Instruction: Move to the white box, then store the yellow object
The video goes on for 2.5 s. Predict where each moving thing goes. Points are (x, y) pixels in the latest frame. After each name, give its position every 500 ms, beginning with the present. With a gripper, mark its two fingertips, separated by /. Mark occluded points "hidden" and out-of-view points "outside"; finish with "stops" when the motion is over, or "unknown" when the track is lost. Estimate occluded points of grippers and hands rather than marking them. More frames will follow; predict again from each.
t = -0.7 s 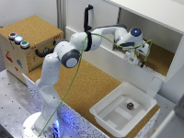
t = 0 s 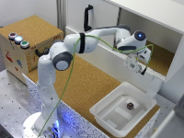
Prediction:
small yellow object: hidden hidden (123, 89) (120, 98) hidden (121, 105)
gripper: (138, 60)/(134, 57) (131, 74)/(127, 72) (126, 90)/(123, 87) (123, 101)/(120, 98) (125, 102)/(122, 99) (129, 97)/(121, 90)

